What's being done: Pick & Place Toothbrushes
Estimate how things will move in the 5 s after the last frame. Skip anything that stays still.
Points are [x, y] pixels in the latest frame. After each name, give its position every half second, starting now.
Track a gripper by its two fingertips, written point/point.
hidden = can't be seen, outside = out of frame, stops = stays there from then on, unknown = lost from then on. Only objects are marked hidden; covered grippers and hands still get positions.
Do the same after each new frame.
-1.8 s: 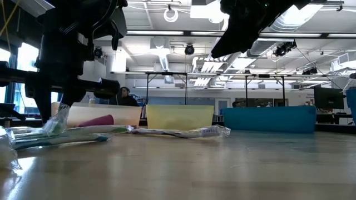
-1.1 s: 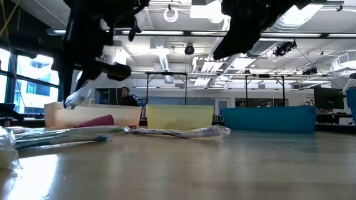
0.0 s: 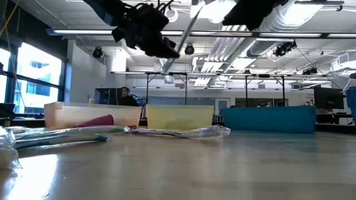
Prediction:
light toothbrush in clear wrapper: [182, 38] [188, 76] [187, 90] [186, 104] [185, 116] [185, 116] [185, 116] [185, 116] [183, 119] [182, 120] hidden
robot's left gripper: [176, 57]/[176, 57] [181, 87]/[181, 87] [175, 105]/[175, 105] [173, 106]/[175, 106] [174, 106]/[176, 105] [191, 93]/[192, 93] [193, 93]/[193, 93] [199, 104]/[199, 104] [202, 111]/[202, 111] [204, 109]/[204, 109] [207, 99]/[207, 99]
robot's right gripper: [225, 20]/[224, 25] [218, 21]/[217, 25] [218, 24]/[217, 28] [218, 24]/[217, 28] [218, 24]/[217, 28] [221, 26]/[220, 30] [221, 29]/[220, 32] [219, 26]/[218, 29] [219, 29]/[219, 32] stops

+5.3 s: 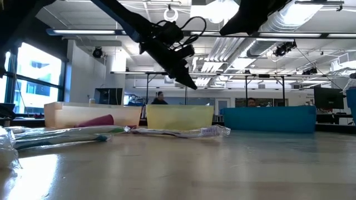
robot's left gripper: [196, 88]/[196, 88] [201, 82]/[201, 82] [211, 81]/[211, 81] [206, 81]/[206, 81] [156, 56]/[156, 56] [119, 44]/[119, 44] [113, 50]/[113, 50] [113, 49]/[113, 49] [113, 49]/[113, 49] [112, 50]/[112, 50] [111, 54]/[111, 54]
robot's right gripper: [220, 33]/[220, 34] [220, 43]/[220, 43] [227, 51]/[227, 51] [229, 52]/[229, 52] [223, 50]/[223, 50] [202, 59]/[202, 59] [194, 92]/[195, 93] [202, 103]/[202, 103] [194, 108]/[194, 108] [191, 93]/[191, 93] [185, 77]/[185, 77]

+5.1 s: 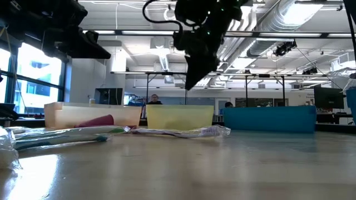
robot's left gripper: [110, 56]/[110, 56] [108, 58]/[108, 58] [108, 58]/[108, 58] [108, 59]/[108, 59] [106, 62]/[106, 62] [104, 66]/[104, 66] stops
robot's right gripper: [187, 86]/[187, 86] [173, 76]/[173, 76] [185, 71]/[185, 71] [174, 76]/[179, 79] [173, 96]/[178, 97] [180, 123]/[184, 122] [183, 128]/[187, 127] [183, 128]/[187, 127] [182, 142]/[186, 139] [184, 142]/[185, 141] [188, 138]/[189, 138]

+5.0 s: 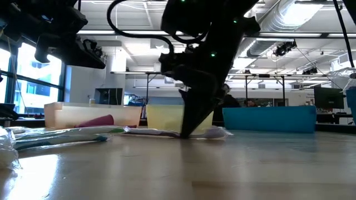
purple toothbrush in clear wrapper: [178, 133] [186, 93] [187, 77] [187, 60] [186, 45] [177, 33] [168, 21] [165, 11] stops
robot's left gripper: [104, 67]/[104, 67] [104, 67]/[104, 67] [108, 60]/[108, 60] [122, 56]/[121, 55] [130, 53]/[128, 51] [133, 59]/[131, 57] [137, 37]/[134, 35] [138, 14]/[136, 12] [147, 3]/outside outside outside
robot's right gripper: [188, 138]/[189, 138] [196, 95]/[196, 96] [201, 53]/[201, 53] [197, 49]/[197, 49] [198, 48]/[198, 49] [185, 40]/[185, 40] [178, 32]/[178, 32] [167, 13]/[167, 13] stops

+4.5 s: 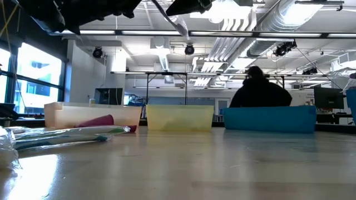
purple toothbrush in clear wrapper: [166, 13] [165, 14] [165, 14] [162, 21] [167, 28] [174, 25] [180, 21] [183, 20] [183, 20] [191, 18] [230, 10]
robot's left gripper: outside outside outside outside [163, 1]/[162, 1] outside outside outside [173, 4]/outside [173, 19]/[169, 16] [156, 25]/[152, 24]
robot's right gripper: [168, 13]/[168, 14] [168, 14]/[169, 14] [171, 17]/[171, 17] [170, 5]/[173, 10] [165, 7]/[168, 14] [168, 13]/[170, 18] [169, 17]/[170, 17] [170, 17]/[170, 17] [170, 17]/[170, 17] [171, 18]/[171, 18] [204, 11]/[204, 11]

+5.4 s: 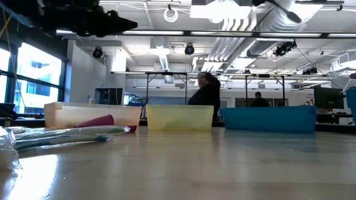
purple toothbrush in clear wrapper: [273, 3] [293, 27] [316, 28] [333, 20] [349, 13] [352, 19] [350, 54] stops
robot's left gripper: [137, 25]/[131, 26] [111, 17]/[105, 17] [108, 20]/[101, 20] [108, 22]/[101, 22] [108, 23]/[101, 23] [108, 26]/[100, 25] [108, 26]/[101, 25] [108, 26]/[101, 25] [108, 28]/[100, 28] [107, 33]/[99, 32] [107, 34]/[99, 31]
robot's right gripper: [252, 5]/[252, 5] [271, 30]/[272, 30] [302, 43]/[303, 44] [332, 19]/[332, 20] outside outside outside outside outside/[302, 5] [245, 11]/[244, 15] [215, 21]/[214, 24]

